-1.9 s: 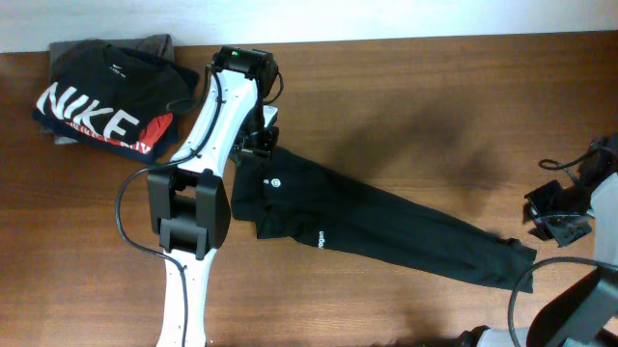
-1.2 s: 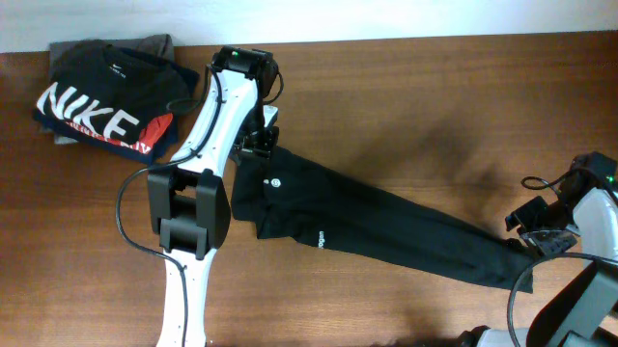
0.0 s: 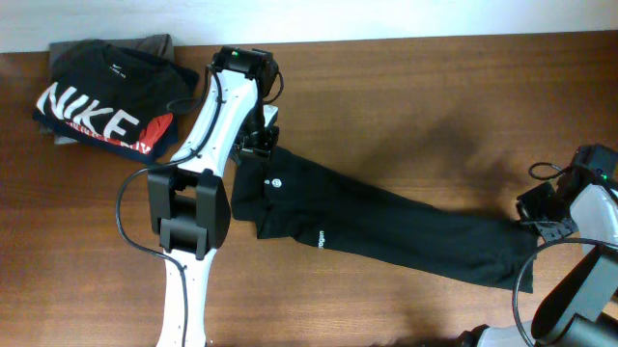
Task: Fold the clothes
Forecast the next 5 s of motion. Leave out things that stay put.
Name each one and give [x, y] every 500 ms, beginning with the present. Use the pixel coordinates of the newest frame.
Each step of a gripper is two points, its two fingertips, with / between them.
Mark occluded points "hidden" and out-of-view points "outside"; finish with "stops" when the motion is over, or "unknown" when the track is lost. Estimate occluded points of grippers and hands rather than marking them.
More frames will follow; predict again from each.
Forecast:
robot's left gripper: [242, 163]/[265, 168] [242, 162]/[265, 167] [242, 162]/[265, 167] [242, 162]/[265, 167] [239, 162]/[264, 167] [244, 161]/[268, 166] [271, 152]/[288, 156] [273, 153]/[274, 153] [231, 157]/[260, 168] [236, 174]/[286, 183] [248, 175]/[276, 177]
robot's right gripper: [524, 218]/[528, 224] [537, 237]/[542, 245] [526, 230]/[542, 252] [520, 258]/[520, 258] [537, 281]/[538, 282] [509, 248]/[531, 293] [499, 238]/[527, 283] [463, 232]/[499, 264] [419, 226]/[456, 245] [389, 221]/[427, 234] [384, 214]/[401, 221]

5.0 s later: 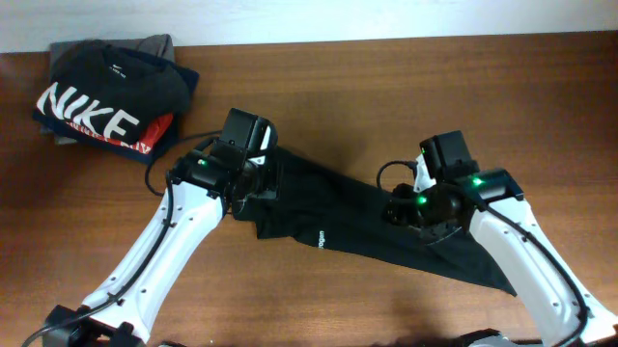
black garment with white logos: [370, 221] [370, 221] [369, 222] [367, 223] [365, 225] [365, 225] [365, 225] [365, 226] [359, 225] [344, 220] [334, 217]
robot's left gripper: [248, 175]/[276, 177] [255, 180]/[284, 182] [262, 189]/[282, 191] [267, 203]/[267, 203] [242, 210]/[251, 211] [229, 206]/[248, 206] [272, 194]/[284, 196] [285, 208]/[293, 210] [274, 213]/[282, 214] [236, 214]/[244, 213] [223, 218]/[231, 216]
robot's right gripper: [384, 214]/[401, 221] [383, 215]/[400, 222] [384, 215]/[402, 222] [386, 215]/[404, 221] [386, 215]/[403, 221] [387, 213]/[416, 223] [411, 221]/[411, 221] [411, 229]/[411, 229] [438, 255]/[438, 256] [444, 242]/[448, 245] [444, 224]/[454, 232]

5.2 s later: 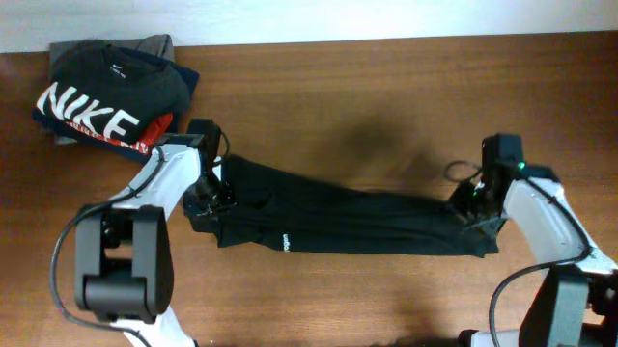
black garment with white logos: [330, 216] [330, 216] [330, 216] [330, 216] [330, 216] [330, 216] [330, 217] [329, 217] [336, 216] [326, 212] [317, 212]
robot's left gripper: [217, 218]/[225, 216] [199, 207]/[245, 198] stops
robot's right gripper: [455, 212]/[466, 221] [463, 189]/[505, 216] [494, 209]/[528, 243] [468, 220]/[499, 248] [465, 221]/[496, 247] [472, 215]/[503, 242] [460, 219]/[492, 241] [465, 235]/[467, 236] [482, 227]/[483, 228] [450, 216]/[452, 217] [408, 209]/[414, 210]

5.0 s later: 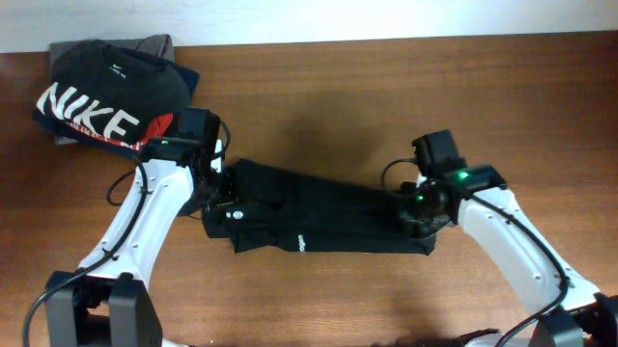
robot's right gripper: [408, 209]/[414, 210] [388, 216]/[407, 219] [410, 196]/[411, 196] [384, 229]/[384, 229] [380, 212]/[396, 213] [423, 202]/[466, 213] [406, 220]/[435, 229] [415, 228]/[416, 228] [432, 211]/[434, 212] [399, 211]/[402, 211] [357, 212]/[369, 212]

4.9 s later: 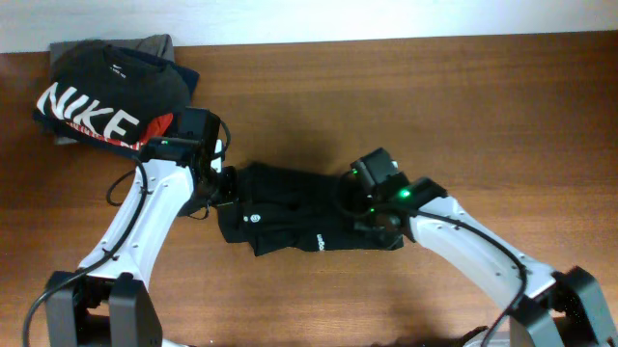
robot's right gripper: [365, 211]/[374, 211] [331, 208]/[352, 209] [350, 183]/[361, 184] [347, 189]/[347, 189] [351, 193]/[351, 193] [353, 201]/[355, 201] [349, 228]/[349, 228] [345, 188]/[352, 188] [326, 200]/[326, 200] [330, 196]/[330, 196] [356, 189]/[395, 186]

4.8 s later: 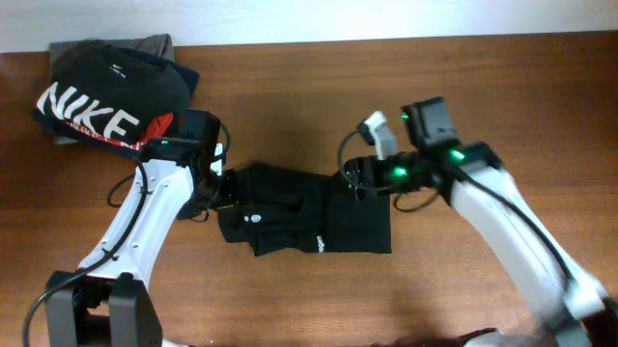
black garment with white logos: [302, 211] [302, 211] [302, 211] [302, 211] [302, 211] [302, 211] [302, 211] [305, 212] [307, 213] [288, 213] [265, 213]
robot's left gripper: [201, 211]/[247, 202] [201, 213]/[247, 203] [202, 208]/[247, 198] [200, 202]/[242, 193] [201, 210]/[241, 200] [204, 204]/[242, 193] [215, 210]/[250, 199] [231, 209]/[264, 201] [254, 211]/[256, 210] [229, 217]/[230, 217] [200, 198]/[201, 197]
robot's right gripper: [332, 183]/[356, 179] [428, 214]/[480, 228] [494, 197]/[546, 229] [490, 208]/[536, 232] [512, 205]/[555, 235] [543, 214]/[579, 253] stops

